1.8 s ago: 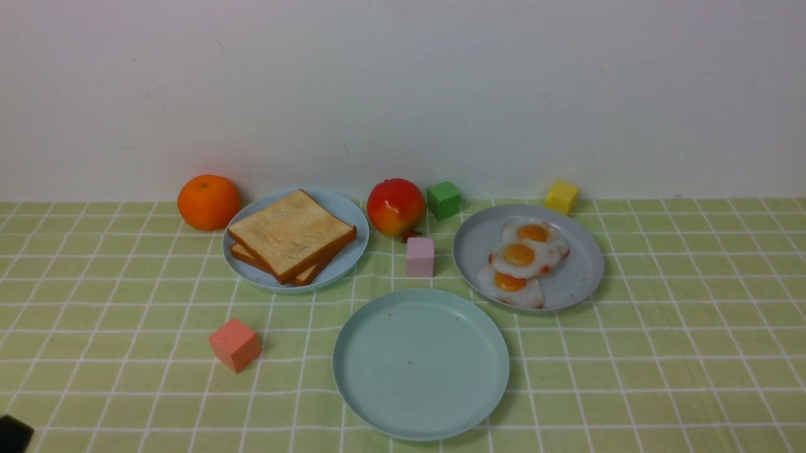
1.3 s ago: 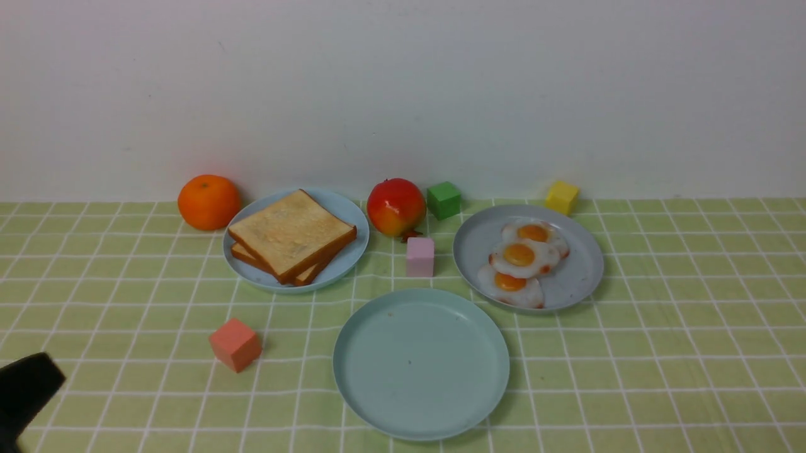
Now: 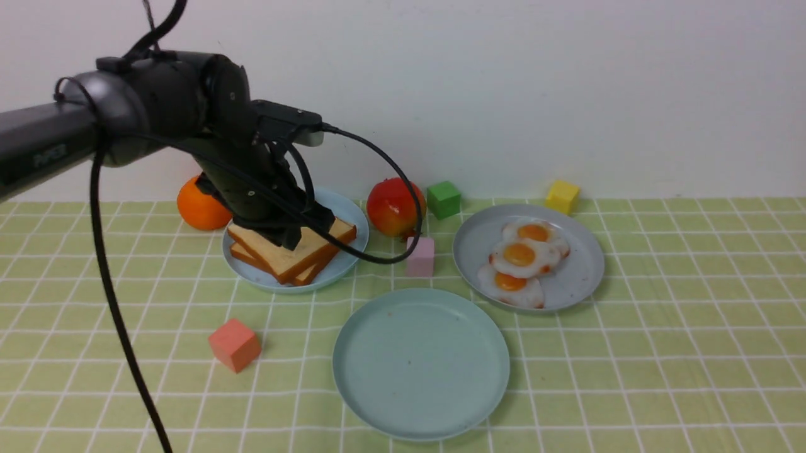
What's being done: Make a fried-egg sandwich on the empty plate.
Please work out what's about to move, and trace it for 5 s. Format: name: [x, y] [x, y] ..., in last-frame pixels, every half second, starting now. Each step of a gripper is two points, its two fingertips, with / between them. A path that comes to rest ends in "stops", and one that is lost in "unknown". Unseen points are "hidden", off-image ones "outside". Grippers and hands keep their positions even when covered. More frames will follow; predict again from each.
toast slice: [292, 234] [292, 234] [292, 234] [292, 233] [277, 203] [328, 258] [383, 321] [420, 350] [423, 357] [425, 366] [426, 370]
robot's left gripper: [286, 238]/[294, 241] [290, 227]/[318, 243] [297, 234]/[322, 252] [305, 249]/[317, 258] [298, 201]/[301, 203] [367, 229]/[370, 231] [404, 325]/[408, 328] [445, 359]/[448, 362] [424, 361]/[449, 392] [406, 238]/[413, 242] [207, 334]/[207, 334]
robot's right gripper: outside outside outside outside outside outside outside outside outside [804, 380]/outside [602, 282]/[635, 297]

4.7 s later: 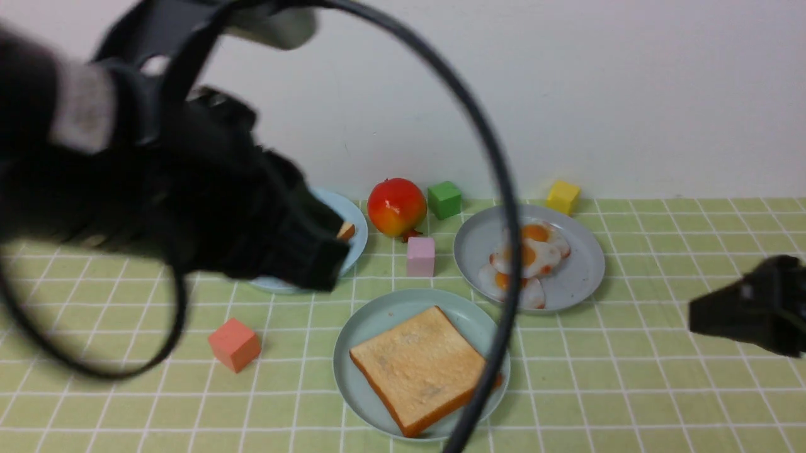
fried egg: [524, 258] [524, 258] [524, 258] [524, 258] [522, 257] [516, 254] [481, 267] [410, 352] [418, 366] [423, 374] [423, 374]
robot's left gripper: [335, 226]/[335, 226] [180, 341]/[180, 341] [185, 334]/[185, 334] [185, 332]/[185, 332] [185, 336]/[185, 336] [186, 344]/[186, 344] [182, 356]/[182, 356] [181, 383]/[182, 384] [177, 413]/[180, 415] [295, 373]/[295, 373] [314, 246]/[315, 246]
robot's right gripper: [703, 322]/[741, 326] [575, 254]/[605, 270] [551, 246]/[575, 265] [537, 247]/[558, 267] [535, 248]/[553, 266] [544, 237]/[549, 242] [499, 266]/[506, 270] [433, 328]/[439, 332] [472, 323]/[504, 336] [679, 284]/[681, 284] [790, 306]/[791, 305]

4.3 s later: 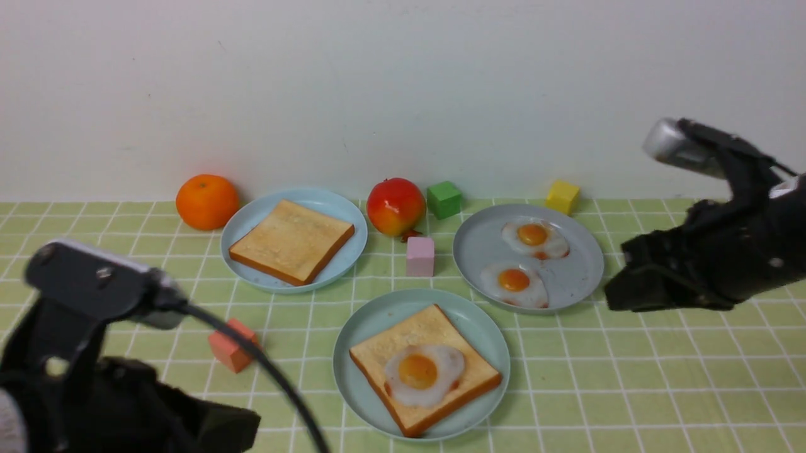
toast slice: [292, 243] [292, 243] [292, 243] [291, 243] [283, 217] [326, 238] [412, 332] [416, 346] [414, 351] stops
robot's left gripper: [241, 429]/[242, 430] [314, 262]/[314, 262] [309, 235]/[329, 241] [305, 243]/[338, 257] [318, 244]/[320, 245] [347, 195]/[349, 196] [443, 344]/[445, 346] [444, 356]/[446, 359] [439, 355]/[461, 379] [468, 207]/[473, 210] [202, 392]/[203, 392]
robot's right gripper: [603, 298]/[623, 299] [770, 298]/[771, 297] [793, 327]/[795, 325] [794, 329]/[796, 327] [793, 348]/[796, 345] outside outside outside outside outside outside

